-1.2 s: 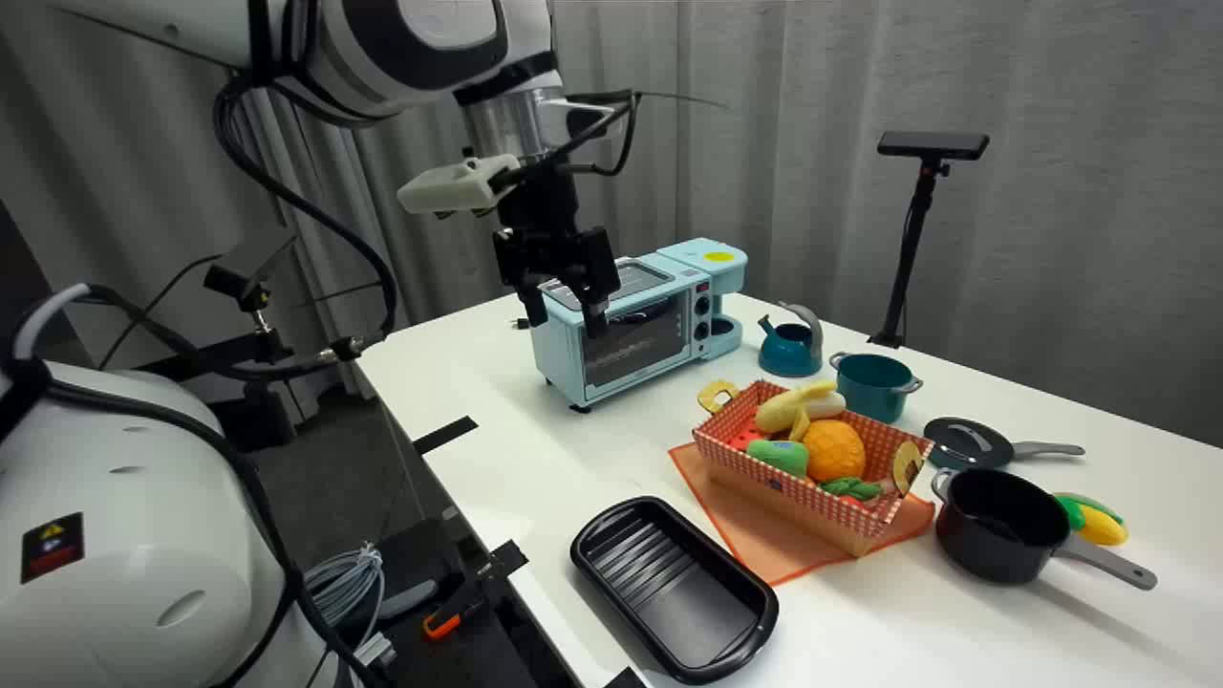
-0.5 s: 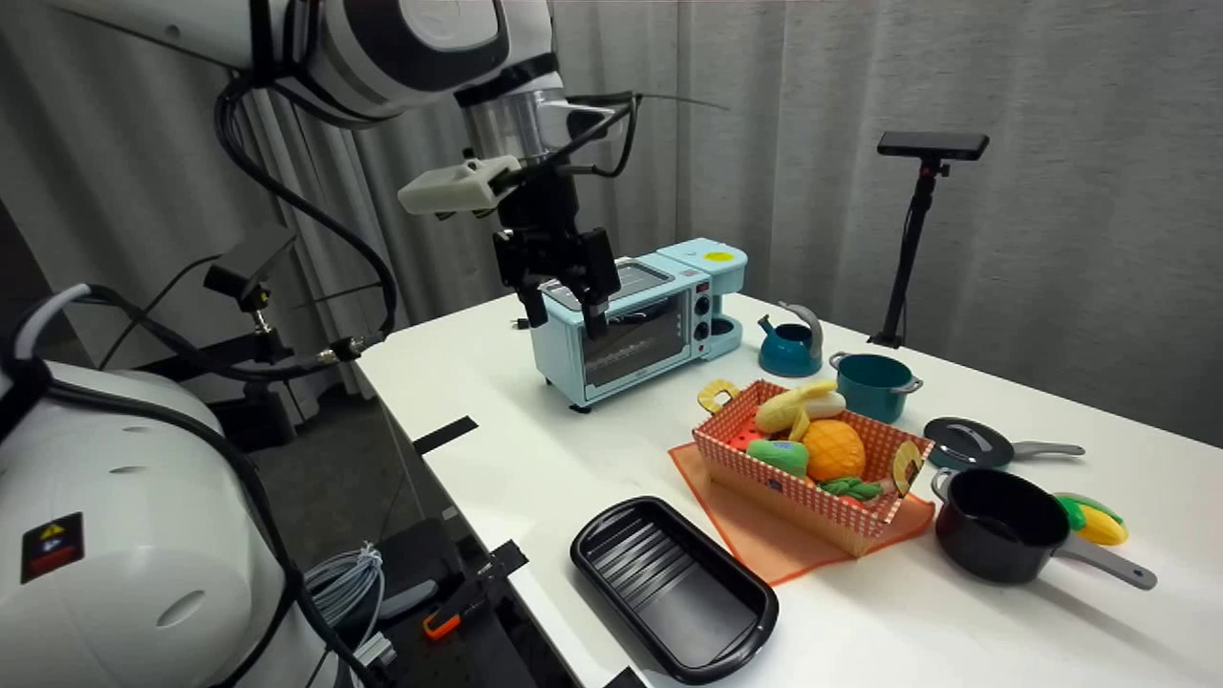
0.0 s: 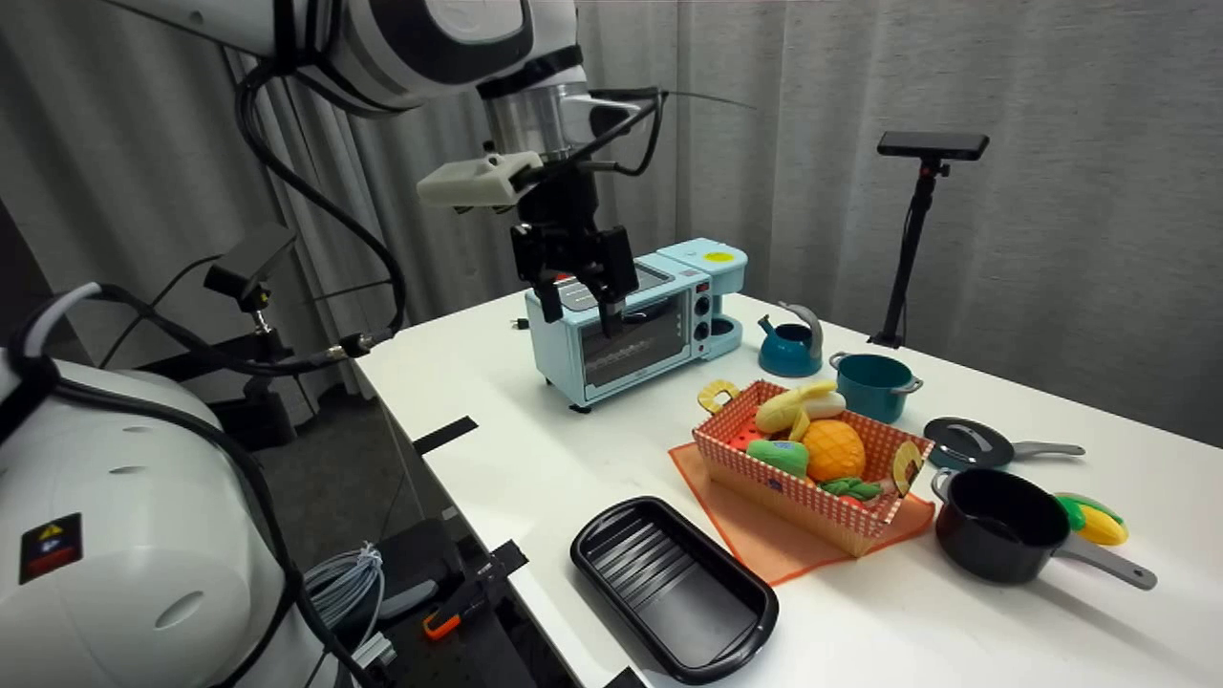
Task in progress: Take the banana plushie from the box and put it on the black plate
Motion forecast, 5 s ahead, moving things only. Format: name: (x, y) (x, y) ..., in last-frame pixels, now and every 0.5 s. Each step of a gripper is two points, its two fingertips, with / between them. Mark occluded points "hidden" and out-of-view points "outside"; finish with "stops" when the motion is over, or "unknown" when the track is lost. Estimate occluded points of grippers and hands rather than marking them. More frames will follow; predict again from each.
yellow banana plushie: (799, 407) (799, 407) (799, 407) (799, 407) (799, 407) (799, 407) (799, 409) (799, 411) (789, 399) (772, 377) (720, 389)
black robot gripper: (552, 319)/(613, 333) (624, 290)/(685, 307) (694, 280)/(757, 298) (751, 303)/(811, 325) (770, 346)/(824, 371) (762, 378)/(812, 405) (761, 399)/(805, 426) (778, 410)/(804, 430) (775, 396)/(792, 410) (758, 374)/(775, 387) (707, 389)/(723, 402)

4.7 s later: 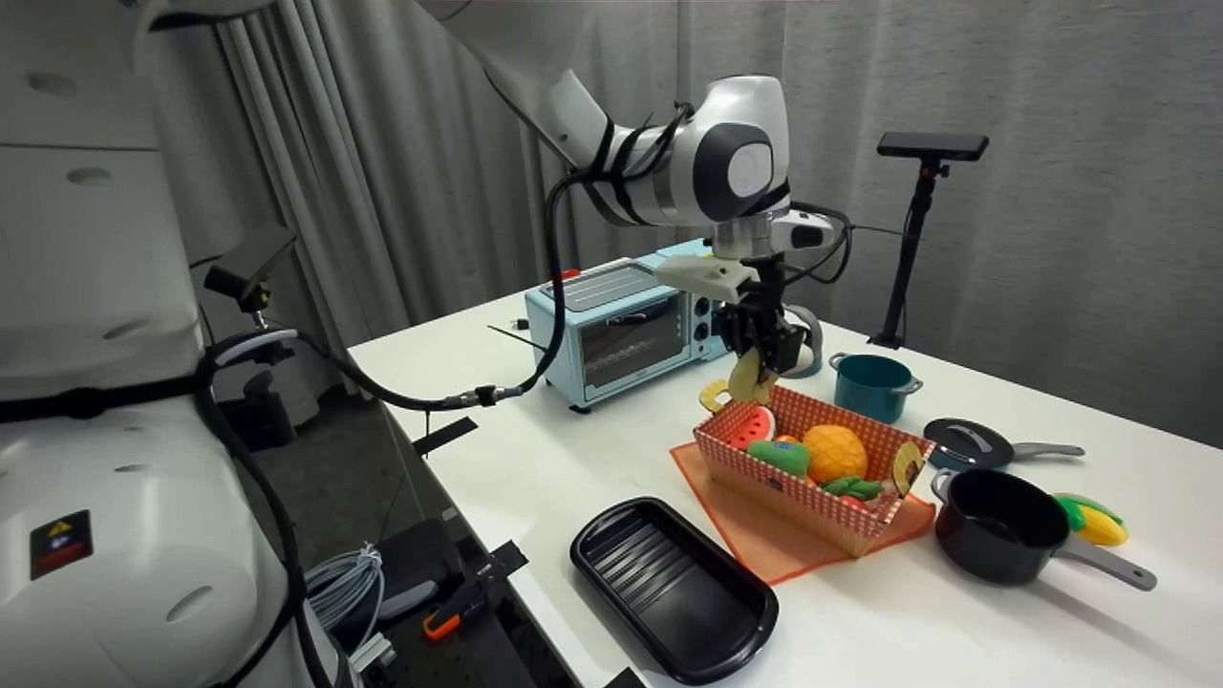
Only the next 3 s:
yellow banana plushie: (766, 369) (697, 399) (645, 451) (627, 495) (626, 522) (625, 541) (625, 541)
black robot gripper: (751, 367)/(768, 380) (685, 400)/(701, 413) (630, 453)/(645, 467) (611, 494)/(627, 510) (609, 476)/(636, 504) (611, 457)/(646, 493) (623, 424)/(661, 470)

